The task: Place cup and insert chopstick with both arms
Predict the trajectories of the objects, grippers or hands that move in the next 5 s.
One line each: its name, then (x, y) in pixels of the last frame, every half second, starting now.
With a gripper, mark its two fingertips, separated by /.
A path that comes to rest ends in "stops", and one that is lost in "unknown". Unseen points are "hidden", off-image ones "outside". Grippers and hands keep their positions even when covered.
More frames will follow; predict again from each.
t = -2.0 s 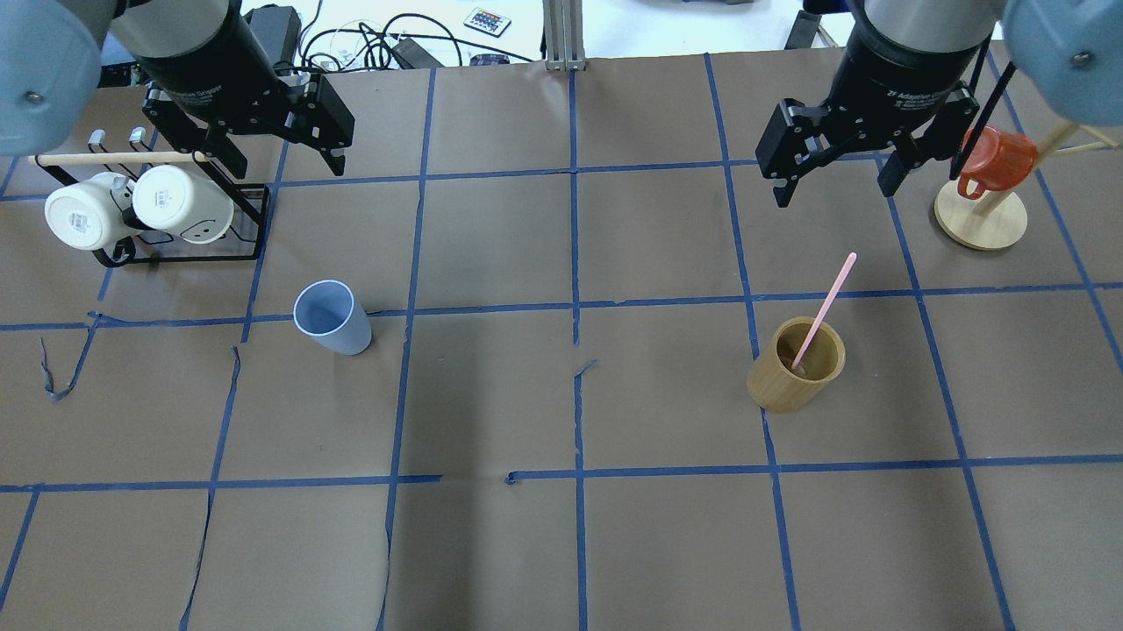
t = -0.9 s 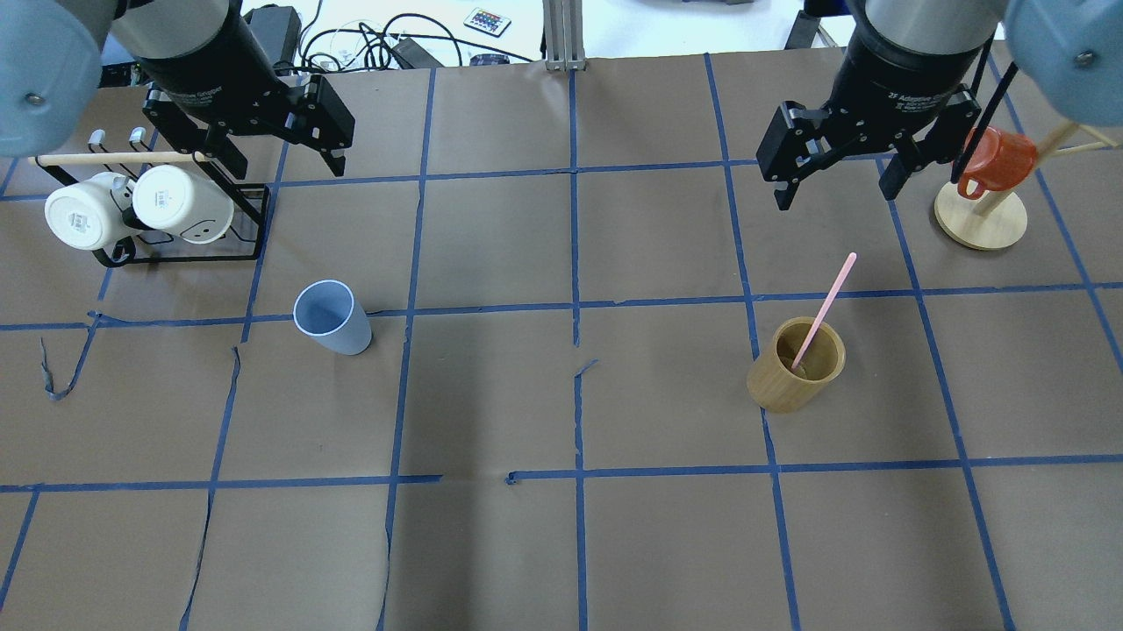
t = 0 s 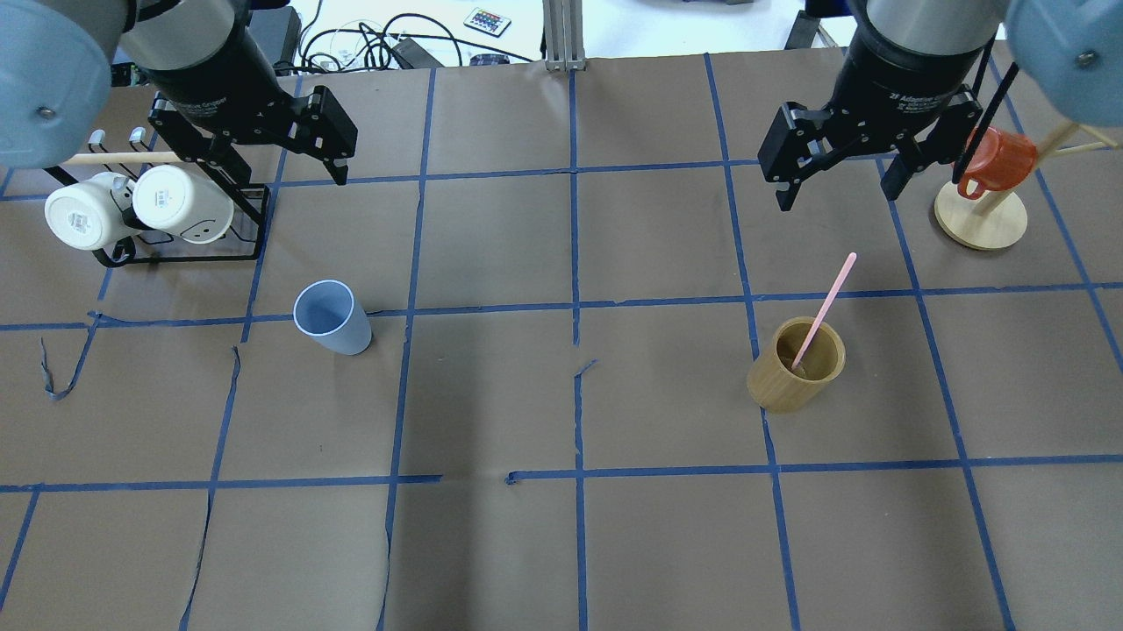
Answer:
robot's left gripper: (252, 180)/(340, 177) (253, 180)/(341, 177) (254, 179)/(343, 176) (255, 178)/(343, 175) (256, 180)/(344, 178) (239, 214)/(318, 219) (245, 258)/(314, 262) (250, 276)/(317, 281) (259, 297)/(324, 302) (285, 308)/(326, 311) (323, 306)/(326, 307)
robot's right gripper: (786, 202)/(883, 194) (786, 202)/(883, 193) (786, 204)/(884, 195) (787, 207)/(884, 198) (784, 206)/(880, 198) (786, 219)/(869, 217) (787, 251)/(869, 254) (809, 261)/(885, 272) (833, 271)/(866, 277) (823, 268)/(855, 274) (827, 266)/(856, 272)

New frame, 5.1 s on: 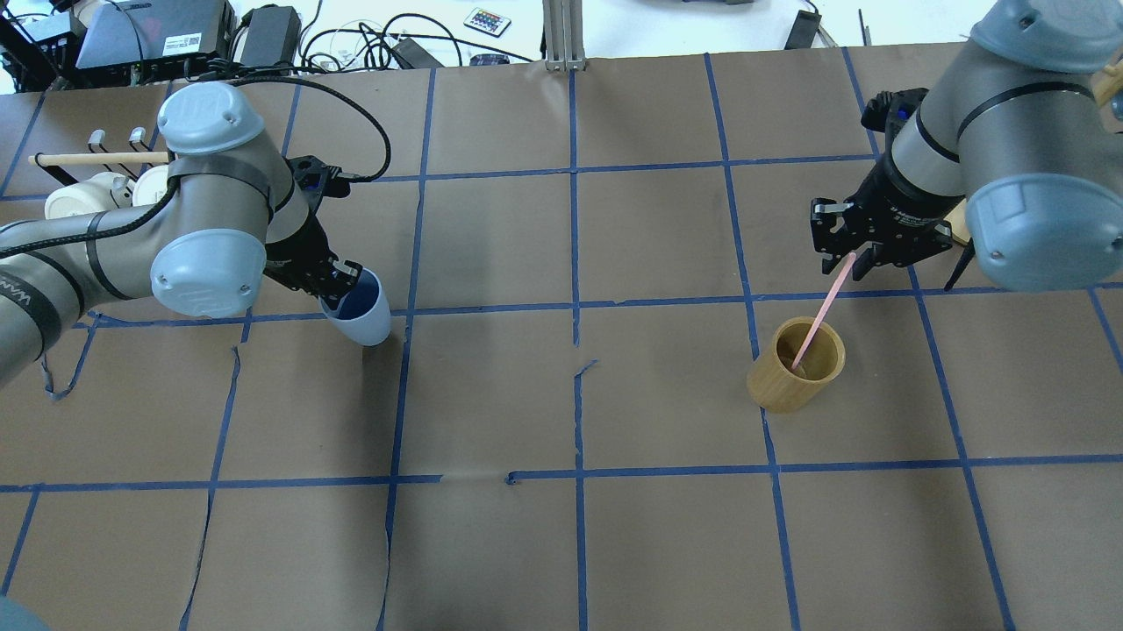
light blue cup: (358, 307) (446, 304) (534, 302) (568, 293) stops
pink chopstick: (818, 323) (821, 314) (824, 306) (834, 274) (848, 232) (830, 204) (742, 189) (642, 191) (602, 200) (586, 207) (578, 220)
robot's left gripper: (333, 302)/(336, 303) (459, 301)/(463, 301) (530, 306)/(534, 306) (542, 288)/(545, 288) (542, 289)/(549, 289) (523, 268)/(557, 265) (415, 221)/(470, 219) (308, 200)/(378, 201) (279, 194)/(357, 197) (266, 194)/(354, 197) (248, 200)/(336, 201)
robot's right gripper: (827, 266)/(856, 272) (835, 266)/(845, 268) (843, 252)/(850, 254) (859, 213)/(866, 215) (882, 147)/(891, 149) (868, 117)/(876, 119) (768, 117)/(776, 120) (654, 133)/(662, 135) (590, 146)/(597, 148) (576, 154)/(584, 156) (587, 163)/(594, 165)

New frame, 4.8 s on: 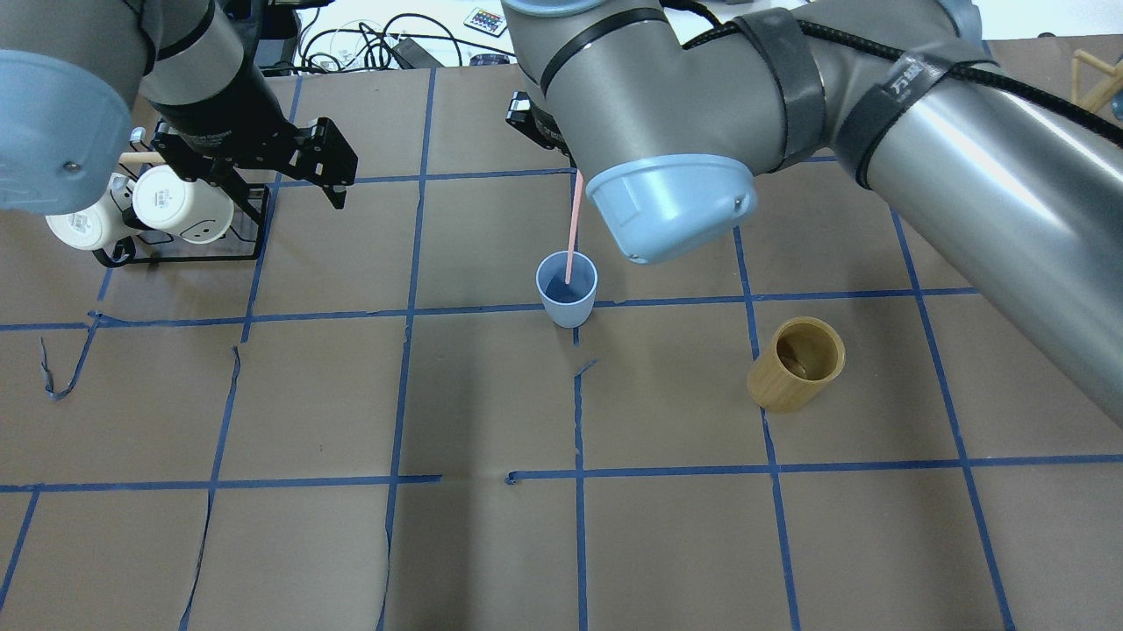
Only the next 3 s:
pink chopstick: (576, 212) (582, 232) (597, 261) stops
robot's right gripper: (583, 159)/(590, 161) (586, 168)/(594, 171) (572, 169)/(610, 183) (565, 152)/(638, 173) (616, 157)/(704, 165) (723, 191)/(820, 189) (784, 209)/(886, 199)

